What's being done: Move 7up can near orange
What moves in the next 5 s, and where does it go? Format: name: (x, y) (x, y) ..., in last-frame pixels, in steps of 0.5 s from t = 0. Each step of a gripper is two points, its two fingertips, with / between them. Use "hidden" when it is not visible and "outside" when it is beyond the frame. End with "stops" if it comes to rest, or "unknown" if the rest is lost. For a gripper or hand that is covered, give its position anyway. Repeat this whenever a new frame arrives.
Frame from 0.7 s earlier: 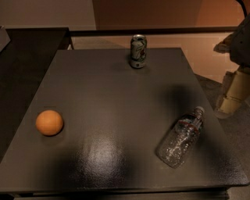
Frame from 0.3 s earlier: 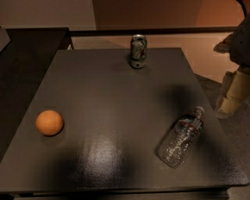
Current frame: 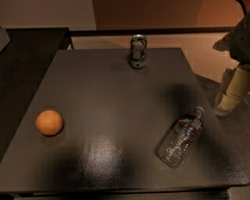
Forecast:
robot gripper: (218, 113)/(213, 47) (205, 97)/(205, 36) (192, 85)/(196, 35) (177, 75)/(187, 38) (163, 66)/(178, 41) (150, 59)/(165, 39) (141, 57)/(154, 39) (134, 57)/(145, 40) (130, 57)/(141, 41) (129, 55)/(138, 42) (132, 52)/(137, 44)

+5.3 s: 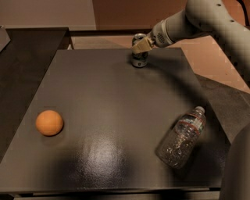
7up can: (140, 50) (138, 51) (131, 55) (122, 61) (112, 70) (101, 78) (93, 83) (85, 85) (80, 87) (75, 89) (71, 91)
robot gripper: (133, 51)/(138, 43) (131, 52)/(135, 43) (125, 57)/(129, 46) (116, 64)/(120, 50) (107, 73)/(108, 58) (97, 83)/(96, 65) (89, 87)/(87, 68) (82, 89)/(80, 69) (77, 91)/(74, 71) (72, 94)/(70, 73) (68, 96)/(66, 76)

